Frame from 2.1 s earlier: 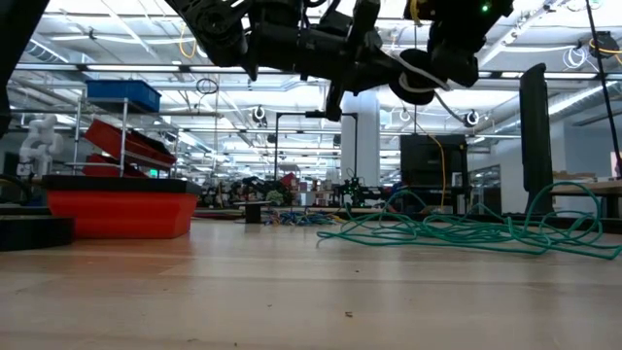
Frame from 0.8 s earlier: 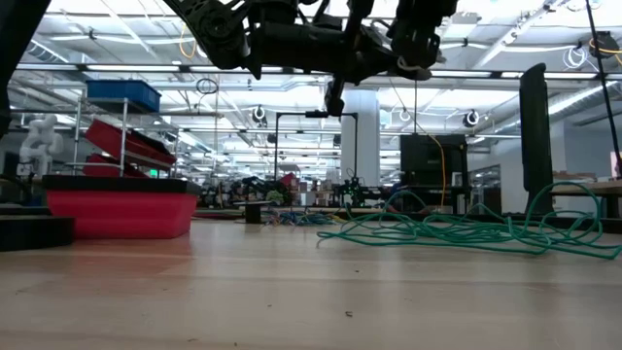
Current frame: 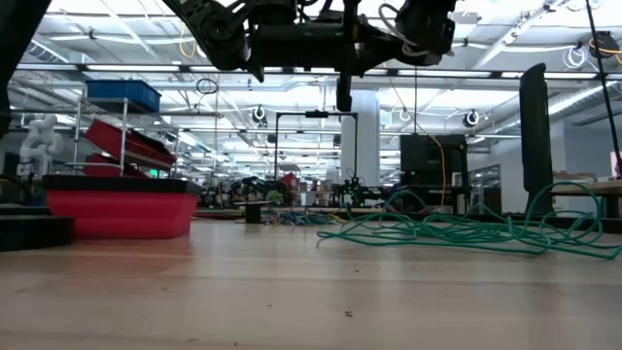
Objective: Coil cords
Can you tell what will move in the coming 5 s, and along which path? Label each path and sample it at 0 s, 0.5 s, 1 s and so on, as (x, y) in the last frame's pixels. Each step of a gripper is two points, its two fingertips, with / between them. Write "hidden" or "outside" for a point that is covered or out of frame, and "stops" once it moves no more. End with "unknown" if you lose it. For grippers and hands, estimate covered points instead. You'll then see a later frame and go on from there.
black spool: (420, 42) (419, 40) (420, 38) (415, 44) (406, 54) (400, 66) (399, 65) (398, 66) (397, 64) (397, 64) (397, 70)
white cord: (402, 38) (411, 38) (420, 43) (422, 61) (420, 87) (396, 97) (402, 109) (404, 110) stops
robot's left gripper: (415, 41)/(415, 41) (418, 36)/(418, 36) (419, 30)/(419, 30) (412, 37)/(412, 37) (399, 46)/(399, 46) (393, 58)/(393, 58) (392, 54)/(392, 54) stops
robot's right gripper: (400, 19)/(400, 19) (412, 5)/(412, 5) (423, 2)/(423, 2) (451, 57)/(451, 57) (436, 105)/(436, 105) (394, 111)/(394, 111) (398, 133)/(399, 133) (405, 140)/(406, 140) (408, 149)/(409, 149) (409, 157)/(410, 157) (416, 168)/(417, 168)

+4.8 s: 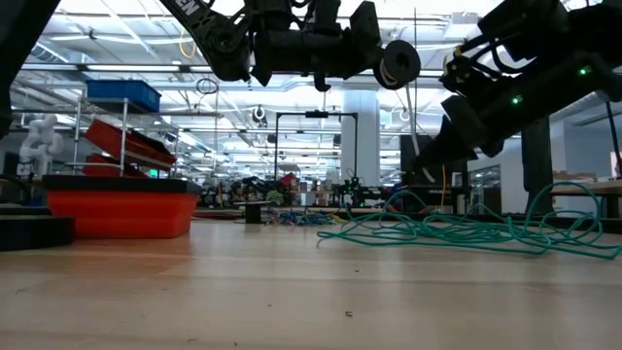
black spool: (397, 64) (397, 79) (398, 94) (402, 104) (406, 107) (407, 87) (404, 58) (401, 33) (396, 30) (391, 26) (391, 26)
white cord: (408, 109) (404, 107) (400, 106) (400, 105) (411, 106) (416, 82) (403, 72) (393, 63) (394, 55) (396, 47) (408, 59)
robot's left gripper: (389, 54)/(389, 54) (382, 60)/(382, 60) (389, 83)/(389, 83) (399, 82)/(399, 82) (405, 96)/(405, 96) (398, 87)/(398, 87) (392, 45)/(392, 45) (393, 22)/(394, 21) (397, 20)/(397, 19) (382, 22)/(383, 21) (377, 23)/(378, 23)
robot's right gripper: (415, 166)/(416, 166) (413, 162)/(413, 162) (386, 134)/(386, 134) (405, 140)/(405, 140) (426, 121)/(426, 121) (417, 108)/(417, 108) (412, 83)/(412, 83) (378, 86)/(378, 86) (377, 87)/(379, 86) (381, 107)/(389, 107) (386, 113)/(393, 114)

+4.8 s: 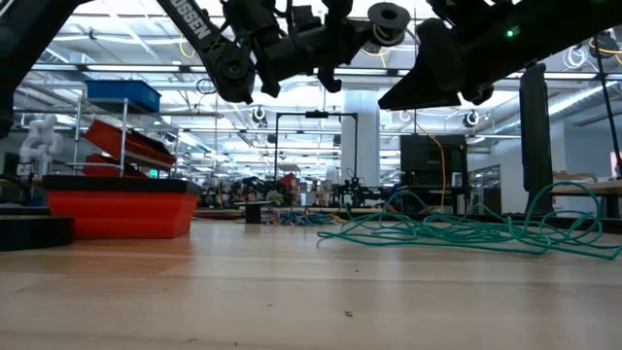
black spool: (388, 24) (396, 29) (405, 33) (406, 38) (377, 52) (373, 52) (371, 52) (373, 48) (375, 44) (376, 41) (375, 53)
white cord: (397, 43) (425, 83) (448, 116) (447, 120) (428, 124) (421, 124) (415, 124) (417, 122) (418, 119) (405, 121) (378, 126)
robot's left gripper: (377, 25)/(377, 24) (382, 30)/(383, 29) (396, 23)/(396, 23) (401, 26)/(401, 25) (366, 39)/(366, 38) (363, 42)/(363, 42) (363, 41)/(363, 41) (364, 38)/(364, 38) (366, 35)/(366, 34) (367, 33)/(367, 32) (372, 47)/(373, 47)
robot's right gripper: (383, 105)/(391, 106) (406, 105)/(412, 104) (439, 70)/(448, 65) (430, 79)/(435, 76) (420, 93)/(425, 92) (412, 127)/(420, 126) (422, 133)/(427, 132) (424, 140)/(430, 139) (425, 141)/(429, 141) (420, 147)/(421, 147) (364, 129)/(364, 129)

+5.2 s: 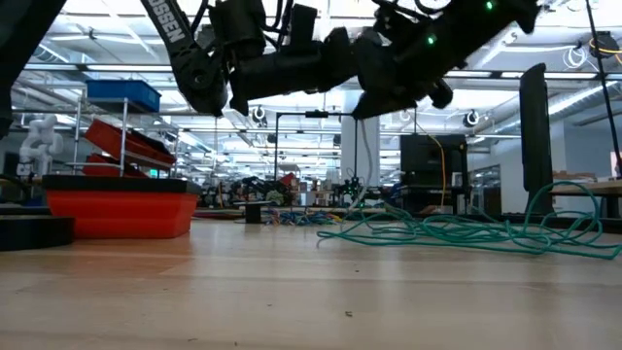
black spool: (374, 62) (383, 85) (388, 80) (387, 63) (381, 60) (380, 61) (378, 54) (375, 45) (373, 40) (378, 61) (379, 72)
white cord: (366, 128) (398, 127) (424, 114) (434, 104) (431, 109) (437, 111) (435, 98) (430, 80) (422, 73) (382, 83) (378, 91)
robot's left gripper: (376, 58)/(376, 58) (379, 75)/(380, 75) (388, 67)/(388, 67) (375, 41)/(376, 40) (375, 40)/(375, 40) (374, 39)/(374, 39) (368, 21)/(368, 20) (370, 28)/(370, 27) (368, 27)/(368, 27) (376, 38)/(376, 38) (379, 49)/(380, 49)
robot's right gripper: (358, 116)/(358, 116) (378, 88)/(378, 88) (432, 84)/(432, 84) (428, 84)/(428, 84) (429, 93)/(430, 93) (433, 98)/(434, 97) (432, 116)/(435, 115) (431, 115)/(434, 113) (430, 116)/(432, 115) (377, 119)/(377, 119) (364, 121)/(364, 121)

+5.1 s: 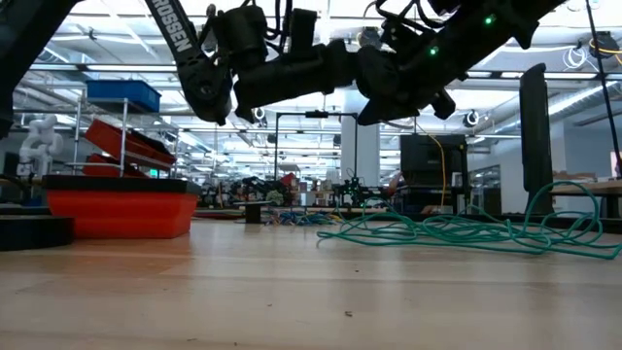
black spool: (379, 73) (380, 103) (383, 130) (399, 157) (416, 179) (415, 179) (417, 181) (420, 190) stops
white cord: (379, 92) (385, 109) (393, 127) (408, 149) (420, 167) (421, 168) (420, 171) (420, 178) stops
robot's left gripper: (381, 55)/(382, 55) (386, 81)/(386, 81) (388, 107)/(388, 107) (415, 141)/(415, 141) (437, 167)/(437, 168) (440, 158)/(440, 159) (436, 172)/(436, 173) stops
robot's right gripper: (362, 121)/(362, 121) (354, 113)/(354, 113) (387, 128)/(387, 128) (417, 165)/(417, 165) (442, 186)/(442, 186) stops

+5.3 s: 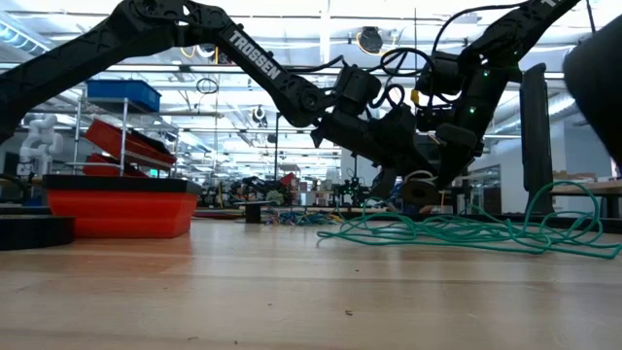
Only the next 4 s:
black spool: (420, 190) (420, 190) (416, 196) (410, 205) (408, 210) (408, 211) (405, 212) (402, 212) (398, 213)
white cord: (420, 178) (420, 178) (419, 184) (418, 194) (416, 202) (414, 204) (410, 207) (406, 209) (403, 211)
robot's left gripper: (439, 172)/(439, 173) (439, 172)/(439, 173) (438, 175)/(438, 175) (430, 191)/(429, 192) (426, 202)/(426, 203) (426, 204)/(425, 205) (425, 204)/(425, 206) (423, 208)/(421, 211) (426, 204)/(420, 217)
robot's right gripper: (440, 188)/(440, 188) (441, 188)/(441, 188) (447, 191)/(447, 191) (453, 193)/(453, 193) (460, 195)/(460, 195) (467, 197)/(467, 197) (451, 193)/(452, 193) (427, 199)/(429, 199) (432, 200)/(433, 200)

